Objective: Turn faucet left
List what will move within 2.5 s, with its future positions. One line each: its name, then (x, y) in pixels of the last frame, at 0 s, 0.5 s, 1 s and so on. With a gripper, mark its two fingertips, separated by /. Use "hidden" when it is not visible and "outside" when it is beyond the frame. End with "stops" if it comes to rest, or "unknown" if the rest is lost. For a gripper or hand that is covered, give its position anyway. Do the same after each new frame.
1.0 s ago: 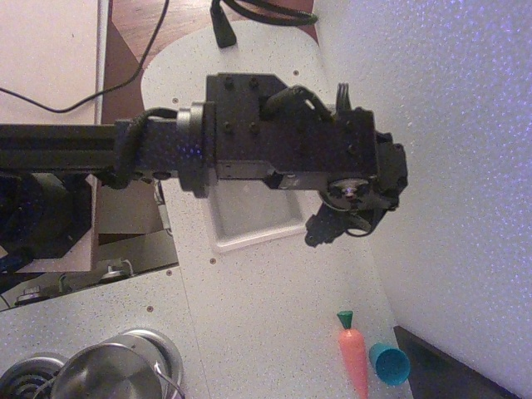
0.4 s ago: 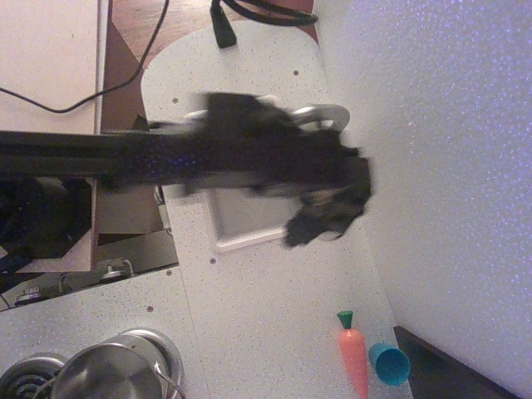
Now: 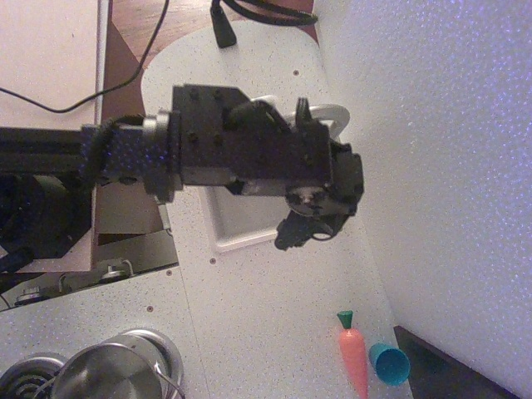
black robot gripper: (277, 244)/(283, 249) (280, 208)/(287, 214) (265, 172)/(273, 178) (266, 149)/(273, 154) (269, 150)/(278, 156) (270, 155)/(280, 161)

